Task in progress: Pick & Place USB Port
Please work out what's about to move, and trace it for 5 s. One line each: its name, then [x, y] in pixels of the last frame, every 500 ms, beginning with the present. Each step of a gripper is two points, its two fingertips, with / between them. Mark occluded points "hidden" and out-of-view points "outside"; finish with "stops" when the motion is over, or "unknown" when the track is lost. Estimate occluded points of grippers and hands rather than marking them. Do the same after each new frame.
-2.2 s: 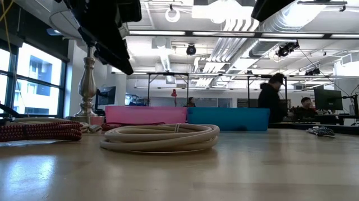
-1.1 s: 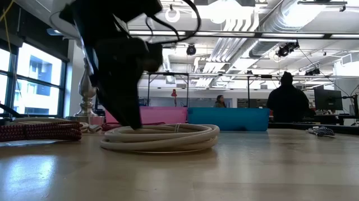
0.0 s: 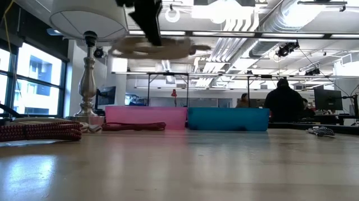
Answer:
thick white coiled cable: [155, 49] [155, 65] [154, 81] [152, 95] [151, 107] [150, 118] stops
robot's left gripper: [157, 44]/[157, 44] [154, 55]/[154, 56] [155, 74]/[155, 75] [150, 90]/[150, 91] [152, 90]/[152, 94] [157, 82]/[155, 83] [151, 68]/[148, 68] [130, 99]/[127, 99] [135, 104]/[132, 105] [135, 105]/[131, 106] [133, 122]/[128, 125]
robot's right gripper: outside outside outside [282, 2]/outside [282, 6]/[277, 1] [284, 8]/[279, 2] [284, 7]/[279, 2] [294, 6]/[287, 1] [294, 5]/[288, 0] [296, 6]/[289, 1] [301, 4]/[294, 0]

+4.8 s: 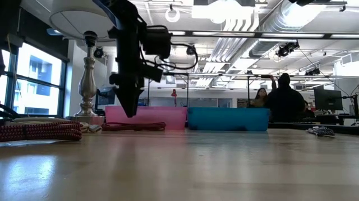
red bundled cable: [134, 127] [134, 127] [140, 106] [160, 28] [184, 2] [194, 1] [194, 1] [194, 1] [211, 5] [225, 17] [225, 45]
robot's left gripper: [133, 115]/[129, 117] [127, 133]/[124, 135] [132, 121]/[132, 121] [166, 20]/[166, 20] outside outside outside outside outside [169, 7]/[167, 7] [163, 15]/[159, 15]
robot's right gripper: [300, 4]/[293, 1] [301, 4]/[293, 0] [300, 3]/outside outside outside outside outside outside outside outside [215, 36]/[215, 36]

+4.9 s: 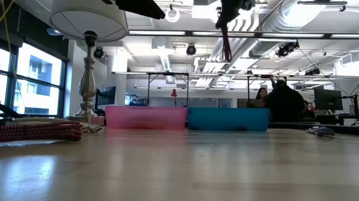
red bundled cable: [225, 39] [225, 64] [223, 108] hidden hidden hidden hidden hidden hidden hidden hidden
black-and-white braided cable: [321, 131] [321, 131] [321, 131] [321, 131] [321, 131] [321, 131] [321, 131] [321, 131] [321, 131] [315, 131] [309, 126]
robot's left gripper: [163, 16]/[160, 17] [161, 20]/[155, 20] [158, 24]/[152, 26] [157, 25]/[151, 27] [155, 29]/[149, 30] [143, 45]/[135, 48] [133, 66]/[125, 71] stops
robot's right gripper: [216, 28]/[217, 28] [215, 57]/[216, 57] [214, 66]/[219, 65] [255, 73]/[257, 71] [267, 72]/[273, 71] [309, 110]/[319, 106] [304, 114]/[319, 111] [309, 119]/[326, 115] [313, 126]/[331, 121] [310, 139]/[327, 137] [320, 137]/[321, 137]

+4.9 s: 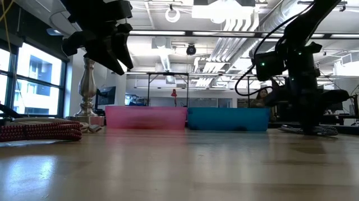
black-and-white braided cable: [309, 130] [310, 100] [248, 54] [239, 78] [233, 93] hidden hidden hidden hidden hidden hidden
white coiled USB cable: [52, 126] [52, 126] [52, 126] [52, 126] [52, 126] [52, 126] [52, 126] [52, 126] [51, 126] [50, 126] [76, 110]
robot's left gripper: [131, 67]/[123, 73] [131, 67]/[123, 72] [134, 65]/[126, 70] [135, 63]/[129, 69] [135, 63]/[129, 69] [132, 65]/[126, 71] [77, 79]/[64, 81] [57, 88]/[36, 87] [47, 104]/[25, 104] [41, 129]/[18, 133] [54, 109]/[53, 109]
robot's right gripper: [319, 138]/[321, 138] [317, 104]/[318, 104] [250, 59]/[250, 59] [241, 82]/[242, 82] [232, 95]/[235, 95] [218, 90]/[222, 91] [196, 62]/[195, 69] [199, 49]/[195, 58] [220, 45]/[211, 56] [228, 38]/[216, 51] [245, 30]/[229, 46]

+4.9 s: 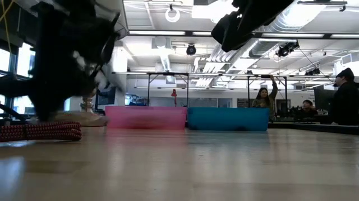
white coiled USB cable: [67, 119] [111, 76] [140, 59] [146, 80] [151, 94] [154, 100] [156, 106] stops
robot's left gripper: [47, 121]/[46, 121] [114, 55]/[114, 55] [138, 73]/[138, 73] [139, 93]/[139, 93] [143, 97]/[141, 99] [145, 92]/[143, 96] [145, 95]/[143, 98] [128, 61]/[126, 60] [72, 55]/[64, 51] [25, 95]/[11, 92] [37, 96]/[23, 91]
robot's right gripper: [240, 31]/[226, 47] [257, 37]/[239, 50] [275, 49]/[256, 61] [278, 49]/[258, 60] [277, 51]/[258, 61] [277, 51]/[258, 61] [278, 52]/[259, 62] [281, 54]/[261, 64] [287, 59]/[266, 67] [294, 56]/[271, 64] [299, 49]/[274, 59]

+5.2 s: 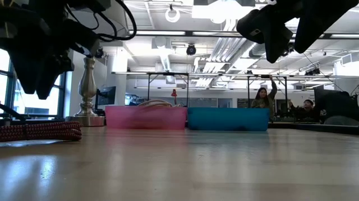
black bundled cable: [35, 126] [35, 126] [35, 126] [84, 98] [129, 33] [150, 6] [157, 1] stops
robot's left gripper: [41, 98]/[28, 92] [24, 120]/[11, 118] [18, 139]/[7, 142] [84, 107]/[84, 107] [139, 21]/[138, 21] outside outside outside outside outside outside
robot's right gripper: [300, 49]/[274, 59] [324, 44]/[291, 55] [329, 43]/[294, 54] [273, 56]/[256, 56] [230, 36]/[230, 28] [189, 10]/[189, 9] outside outside outside outside outside

